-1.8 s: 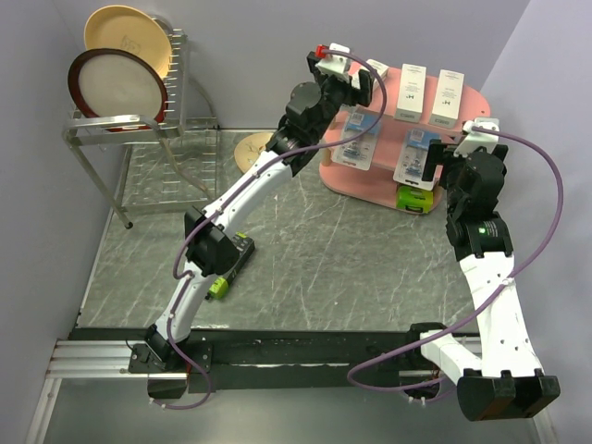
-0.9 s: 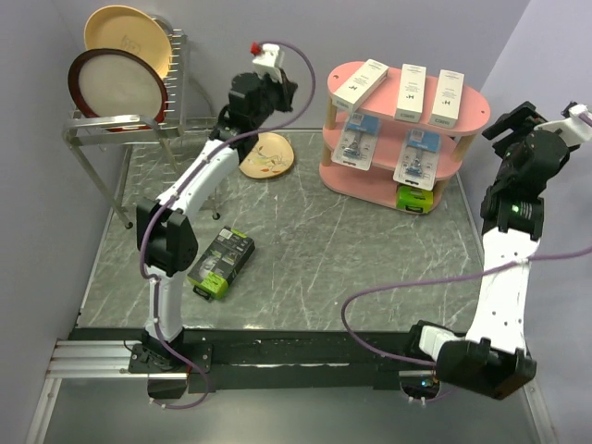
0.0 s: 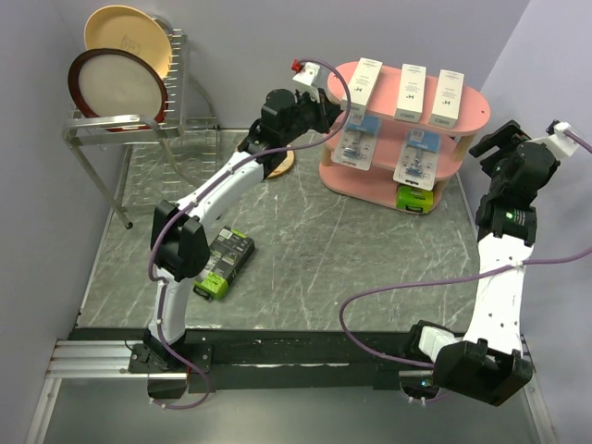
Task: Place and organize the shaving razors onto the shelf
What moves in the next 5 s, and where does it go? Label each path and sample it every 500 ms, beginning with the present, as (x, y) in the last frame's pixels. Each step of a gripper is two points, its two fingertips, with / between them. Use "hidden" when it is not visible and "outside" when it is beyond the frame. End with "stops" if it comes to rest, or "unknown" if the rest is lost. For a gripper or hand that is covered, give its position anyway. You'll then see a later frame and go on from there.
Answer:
robot's left gripper: (342, 107)/(342, 107) (327, 119)/(327, 119) (331, 115)/(331, 115) (348, 116)/(348, 116) (353, 108)/(353, 108) (353, 106)/(353, 106) (347, 114)/(355, 119) (321, 134)/(345, 149) stops
robot's right gripper: (487, 137)/(513, 158) (485, 138)/(511, 160) (479, 138)/(504, 158) (475, 136)/(500, 155) (476, 135)/(501, 154) (473, 134)/(499, 152) (452, 111)/(484, 127) (441, 91)/(477, 105) (438, 94)/(476, 105) (439, 96)/(478, 104) (442, 98)/(481, 106)

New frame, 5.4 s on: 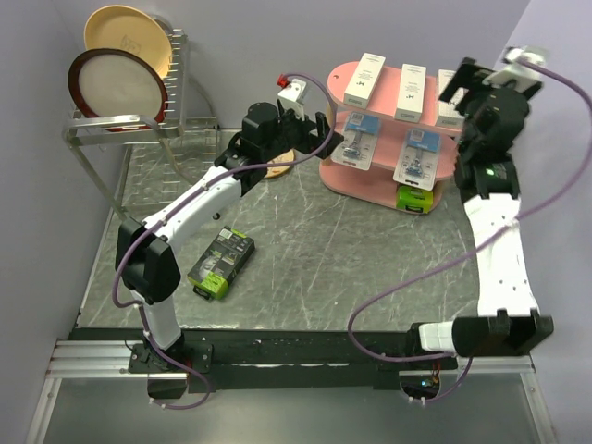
robot's left gripper: (317, 126)/(343, 137) (304, 116)/(333, 125) (301, 114)/(330, 123) (298, 113)/(327, 122) (298, 113)/(327, 122) (300, 114)/(329, 122) (300, 114)/(329, 123) (301, 117)/(329, 125) (302, 123)/(330, 133) (293, 154)/(319, 166) (279, 180)/(305, 191)
robot's right gripper: (460, 72)/(502, 86) (489, 67)/(530, 84) (447, 96)/(483, 107) (437, 102)/(473, 110) (448, 107)/(473, 114) (452, 111)/(478, 119) (448, 107)/(474, 114) (456, 99)/(494, 111) (490, 118)/(529, 140) (416, 197)/(450, 206) (381, 216)/(410, 218)

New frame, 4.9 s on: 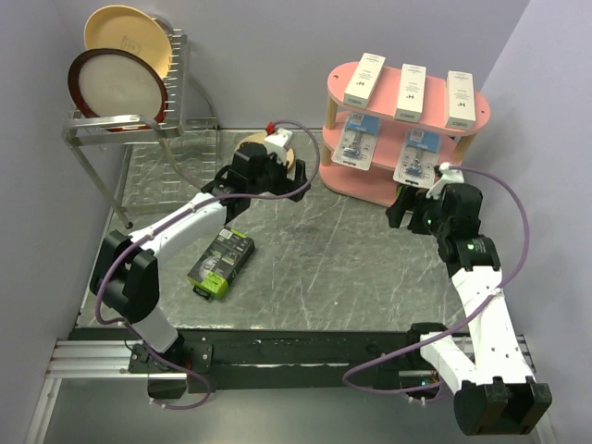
black and green razor box: (222, 263) (222, 263) (222, 263) (243, 261) (270, 255) (278, 252) (279, 248) (279, 247) (279, 247) (275, 245) (271, 241)
robot's left gripper: (283, 173)/(309, 185) (229, 216)/(252, 234) (193, 245)/(214, 262) (232, 248)/(232, 249) (267, 238)/(267, 238) (267, 237)/(267, 237) (268, 234)/(268, 234) (269, 236)/(269, 236) (271, 238)/(271, 238) (267, 239)/(277, 240) (232, 242)/(259, 246)
robot's right gripper: (388, 211)/(418, 215) (357, 222)/(383, 216) (291, 235)/(312, 222) (271, 240)/(294, 231) (301, 238)/(324, 226) (312, 243)/(336, 233) (307, 246)/(331, 241) (303, 242)/(328, 242) (287, 247)/(309, 257) (275, 244)/(293, 257) (279, 200)/(296, 206)

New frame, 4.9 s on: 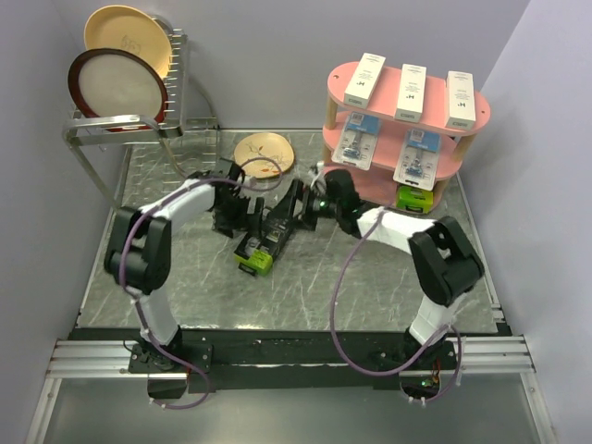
black and green razor box: (266, 241) (286, 243) (303, 247) (297, 249) (292, 251) (295, 249) (304, 246) (301, 248) (291, 252) (295, 256) (302, 243)
robot's left gripper: (235, 237)/(261, 238) (255, 245)/(266, 245) (295, 255)/(296, 254) (297, 263)/(301, 260) (277, 272)/(282, 268) (263, 269)/(281, 258) (262, 269)/(279, 254) (274, 247)/(288, 234) (277, 239)/(290, 226) (285, 244)/(292, 239) (293, 235)/(297, 227)
robot's right gripper: (269, 215)/(285, 224) (290, 211)/(308, 217) (312, 229)/(332, 239) (307, 230)/(325, 236) (270, 236)/(285, 235) (279, 227)/(296, 225) (303, 241)/(321, 248) (293, 239)/(308, 244) (276, 240)/(291, 243) (287, 231)/(303, 236) (322, 243)/(339, 252)

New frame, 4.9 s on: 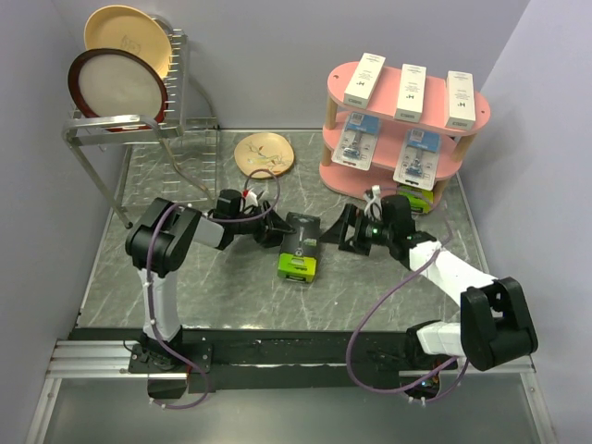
black and green razor box: (300, 247) (316, 223) (320, 224) (321, 226) (322, 221) (330, 218) (340, 208) (346, 194) (348, 193) (348, 198) (349, 200)
robot's left gripper: (290, 239)/(295, 231) (310, 212)/(312, 204) (316, 220)/(319, 211) (316, 218)/(318, 209) (298, 223)/(308, 208) (281, 232)/(295, 220) (282, 247)/(298, 241) (286, 248)/(303, 241) (302, 245)/(318, 238) (317, 247)/(325, 241) (330, 245)/(330, 245)
robot's right gripper: (320, 238)/(338, 246) (322, 237)/(333, 248) (323, 239)/(336, 252) (320, 241)/(329, 250) (326, 232)/(334, 240) (336, 226)/(344, 235) (347, 215)/(353, 225) (352, 199)/(357, 211) (355, 192)/(362, 213) (355, 197)/(363, 218) (366, 210)/(381, 226)

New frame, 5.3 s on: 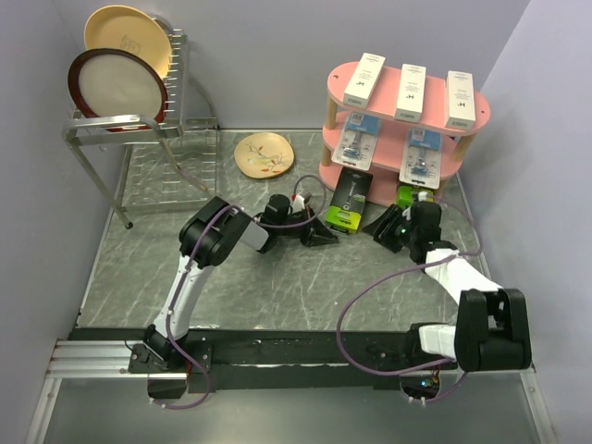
black and green razor box: (349, 200) (353, 197) (364, 193) (363, 196) (362, 198) (362, 198) (369, 195) (377, 190) stops
robot's left gripper: (338, 240)/(338, 240) (341, 235)/(341, 235) (353, 221)/(353, 221) (340, 225)/(340, 225) (325, 201)/(325, 201) (328, 220)/(328, 220) (346, 219)/(346, 219) (362, 214)/(362, 214) (357, 216)/(360, 208) (350, 216)/(355, 196) (361, 211)/(369, 196)
robot's right gripper: (363, 229)/(373, 237) (355, 238)/(355, 238) (360, 240)/(360, 240) (368, 240)/(368, 240) (372, 232)/(372, 232) (372, 224)/(372, 224) (373, 222)/(373, 222) (387, 219)/(387, 219) (394, 228)/(394, 228) (412, 230)/(412, 230) (419, 231)/(419, 231)

